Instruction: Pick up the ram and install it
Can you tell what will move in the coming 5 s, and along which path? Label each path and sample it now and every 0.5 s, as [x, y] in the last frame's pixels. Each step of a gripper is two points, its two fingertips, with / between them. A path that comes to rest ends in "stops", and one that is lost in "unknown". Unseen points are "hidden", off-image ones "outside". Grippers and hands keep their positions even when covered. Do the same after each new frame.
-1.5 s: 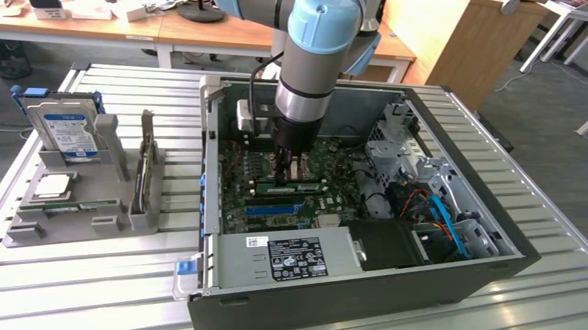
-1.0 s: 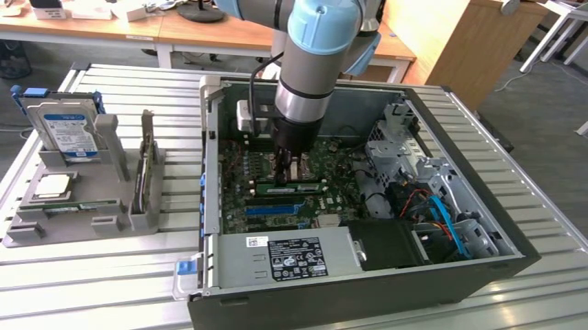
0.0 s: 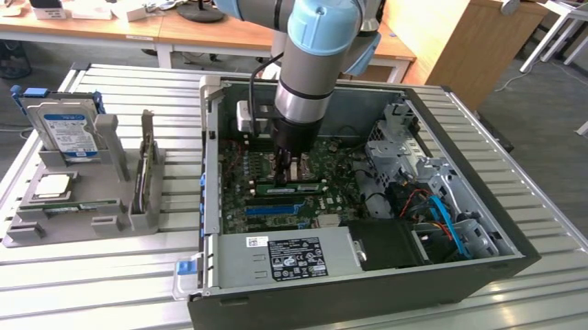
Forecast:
black robot gripper: [280, 187]/[280, 184] [280, 187]/[280, 184] [280, 188]/[280, 185] [280, 188]/[280, 185] [280, 188]/[280, 185] [281, 185]/[281, 183] [281, 183]/[281, 180] [282, 180]/[282, 178] [283, 178]/[283, 175] [286, 177]/[286, 174] [291, 176]/[291, 173]

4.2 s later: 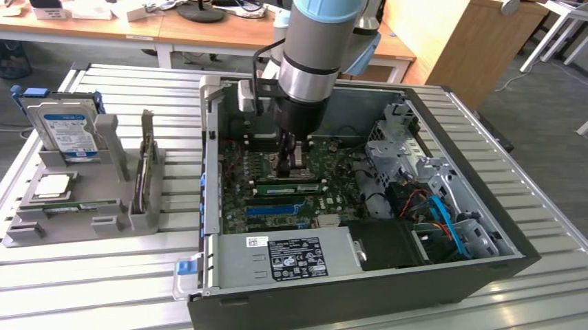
black robot gripper: [283, 177]/[283, 174] [288, 176]/[288, 174] [293, 176]/[293, 173] [298, 175]/[298, 173] stops

